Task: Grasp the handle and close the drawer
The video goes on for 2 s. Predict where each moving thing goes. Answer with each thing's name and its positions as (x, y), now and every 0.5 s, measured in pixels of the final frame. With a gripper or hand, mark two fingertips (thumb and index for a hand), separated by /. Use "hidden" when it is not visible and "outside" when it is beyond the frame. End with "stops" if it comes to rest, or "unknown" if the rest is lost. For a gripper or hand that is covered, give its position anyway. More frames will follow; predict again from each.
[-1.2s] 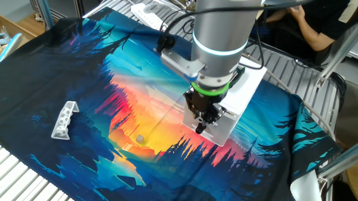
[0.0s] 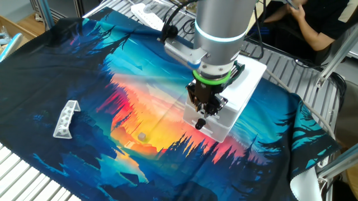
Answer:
black robot gripper: (201, 109)/(208, 113) (199, 111)/(211, 117) (193, 111)/(215, 124) (181, 112)/(204, 125) (167, 114)/(188, 125)
human hand on the right: (300, 5)/(289, 6) (299, 4)/(289, 6) (299, 4)/(290, 6) (293, 8)/(284, 9) (284, 11)/(278, 12)

